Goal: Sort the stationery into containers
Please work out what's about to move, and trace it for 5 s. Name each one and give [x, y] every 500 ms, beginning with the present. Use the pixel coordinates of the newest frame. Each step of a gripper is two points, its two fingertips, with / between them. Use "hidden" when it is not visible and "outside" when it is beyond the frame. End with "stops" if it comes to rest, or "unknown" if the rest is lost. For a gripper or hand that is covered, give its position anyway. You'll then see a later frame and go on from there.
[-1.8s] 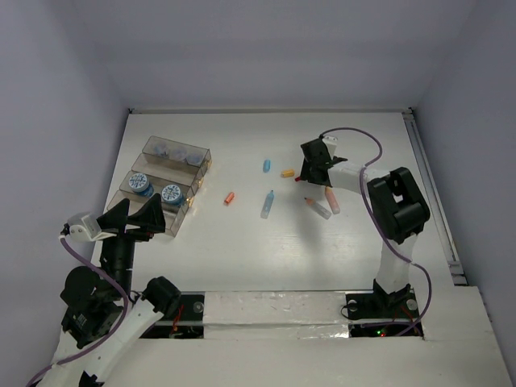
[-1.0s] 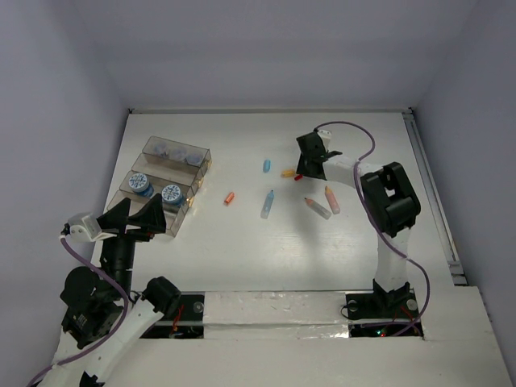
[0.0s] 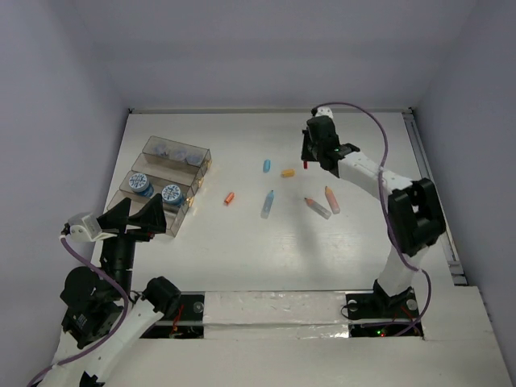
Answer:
white marker with red cap: [305, 149] [173, 177] [159, 194] [154, 205] hidden hidden hidden hidden hidden hidden hidden
blue highlighter: [268, 205] [268, 205] [268, 205] [268, 205] [268, 205] [268, 205] [268, 205] [266, 202] [266, 198] [262, 186] [245, 181]
left gripper: [128, 198]/[159, 193] [127, 198]/[159, 193] [127, 198]/[159, 193] [127, 198]/[159, 193] [127, 198]/[159, 193] [145, 192]/[178, 189] [187, 188]/[212, 191] [196, 188]/[221, 193] [207, 187]/[233, 198] [217, 185]/[244, 201] [216, 182]/[245, 196]
right gripper: [302, 159]/[309, 160] [173, 180]/[179, 184] [161, 195]/[166, 199] [157, 205]/[162, 210] [153, 208]/[169, 220] [226, 176]/[235, 187] [256, 201]/[268, 201] [261, 206]/[271, 204] [262, 203]/[270, 202] [258, 192]/[265, 193] [240, 182]/[247, 187]

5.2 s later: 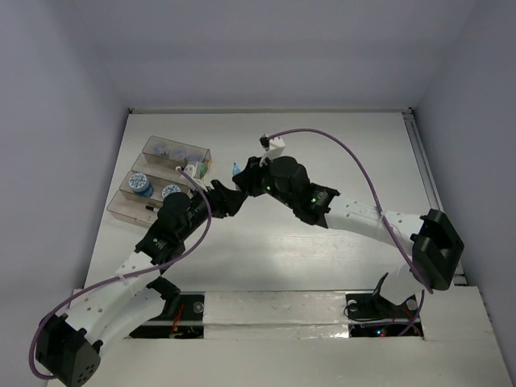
blue highlighter: [238, 179] [236, 177] [234, 185] [212, 178] [198, 169] [196, 170] stops
blue highlighter cap: hidden hidden hidden [267, 165] [267, 167] [266, 176] [263, 197] [262, 212] [263, 214] hidden hidden
left gripper: [216, 181]/[245, 194] [234, 191]/[244, 193] [231, 198]/[240, 200] [212, 192]/[221, 193] [198, 183]/[206, 186] [196, 184]/[204, 186] stops
right gripper: [233, 178]/[239, 185] [231, 178]/[238, 184] [235, 182]/[250, 196] [269, 162]/[281, 171] [267, 169]/[276, 169] [264, 178]/[271, 177] [257, 190]/[270, 202] [253, 214]/[267, 225] [251, 227]/[267, 226] [253, 219]/[269, 217] [258, 210]/[271, 207]

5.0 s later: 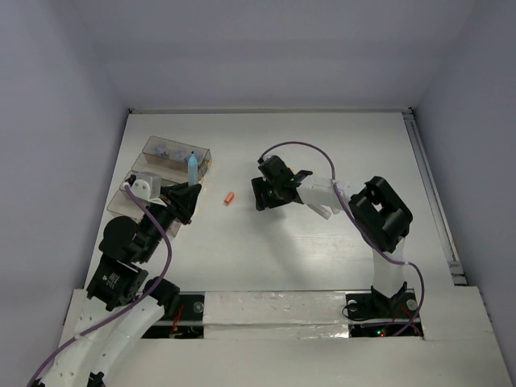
blue highlighter: [193, 170] [193, 170] [193, 170] [192, 170] [192, 170] [196, 170] [215, 165] [227, 163] [229, 166] stops
blue highlighter cap: hidden [260, 206] hidden hidden [261, 202] [260, 197] [249, 166] [240, 139] [239, 134] [238, 134] [235, 137]
left gripper: [193, 184]/[201, 186] [193, 184]/[201, 186] [193, 184]/[201, 186] [192, 184]/[200, 186] [192, 184]/[200, 186] [196, 184]/[204, 187] [214, 179]/[223, 182] [227, 177]/[235, 181] [229, 180]/[237, 184] stops
right gripper: [258, 210]/[271, 207] [252, 211]/[264, 207] [252, 215]/[264, 211] [251, 211]/[264, 207] [252, 205]/[263, 201] [254, 197]/[261, 198] [244, 164]/[252, 163] [237, 137]/[244, 131] [237, 133]/[244, 123] stops

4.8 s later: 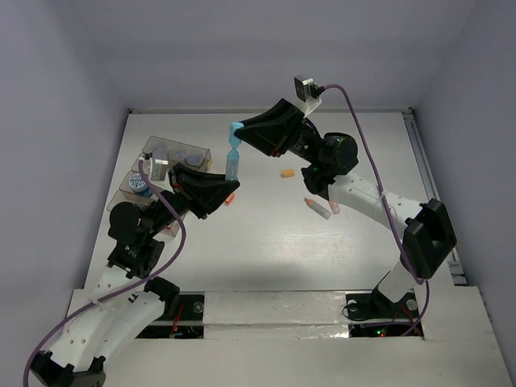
blue highlighter: [232, 166] [232, 165] [233, 163] [236, 164] [239, 165] [242, 165] [244, 163] [245, 162] [248, 160] [250, 160] [252, 163]
blue highlighter cap: [235, 135] [235, 140] [234, 143] [238, 144] [243, 146] [248, 148] [247, 145] [248, 144] [252, 142] [255, 141] [258, 145]
left gripper: [231, 180]/[239, 184] [231, 180]/[239, 184] [233, 177]/[241, 181] [235, 178]/[243, 182] [236, 179]/[245, 184] [238, 179]/[246, 184] [241, 177]/[249, 182] [242, 176]/[250, 182] [245, 174]/[253, 180] stops
right gripper: [235, 133]/[242, 123] [235, 139]/[242, 129] [234, 140]/[241, 131] [238, 142]/[245, 133] [243, 145]/[250, 136] [248, 146]/[255, 137] [246, 144]/[254, 136] [245, 145]/[254, 137] [249, 143]/[258, 137] [252, 143]/[261, 139] [253, 149]/[263, 145]

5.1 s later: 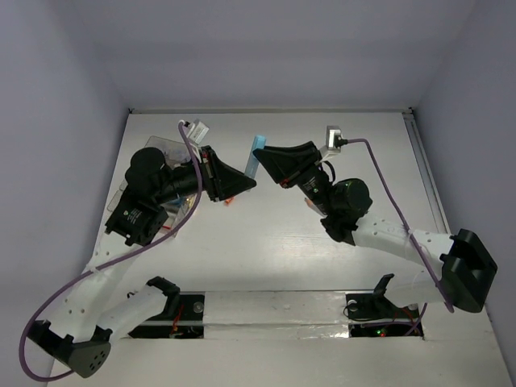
blue highlighter: [252, 165] [236, 144] [209, 130] [174, 151] [164, 161] hidden [180, 174] [180, 174] hidden [180, 174] [180, 174]
blue highlighter cap: [258, 147] [235, 126] [203, 114] [165, 141] [153, 156] hidden hidden hidden hidden [168, 170] [168, 170]
left gripper: [248, 177]/[256, 184] [237, 157]/[246, 160] [214, 141]/[223, 143] [180, 157]/[189, 159] [169, 164]/[177, 171] [168, 164]/[179, 170] [159, 152]/[181, 163] [157, 130]/[189, 136] [187, 142]/[224, 157] [214, 173]/[235, 187] [214, 175]/[236, 189]
right gripper: [253, 152]/[263, 148] [246, 193]/[243, 202] [256, 215]/[256, 228] [271, 223]/[291, 234] [274, 227]/[295, 236] [274, 227]/[296, 237] [275, 225]/[298, 235] [280, 220]/[302, 232] [303, 207]/[314, 218] [310, 197]/[324, 198] [307, 203]/[321, 201]

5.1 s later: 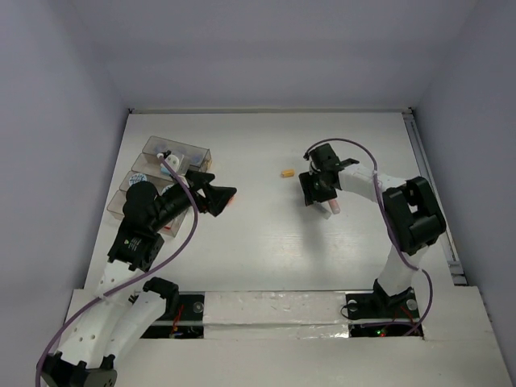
grey highlighter with orange tip: [318, 208] [312, 208] [278, 189] [236, 173] [224, 172] [222, 170] [221, 170] [216, 168] [213, 168] stops
left gripper: [214, 175]/[236, 189] [215, 176]/[237, 189] [219, 177]/[239, 189] [218, 176]/[239, 188] [219, 177]/[235, 186] [222, 179]/[231, 184] [221, 179]/[231, 183] [217, 178]/[227, 182] [215, 178]/[224, 181] stops
right gripper: [306, 205]/[321, 202] [302, 203]/[314, 201] [270, 181]/[278, 183] [230, 165]/[238, 170] [218, 166]/[226, 171] [217, 163]/[228, 171] [227, 165]/[246, 183] [243, 183]/[258, 193] [229, 199]/[247, 203] [224, 198]/[240, 201] [220, 195]/[233, 197]

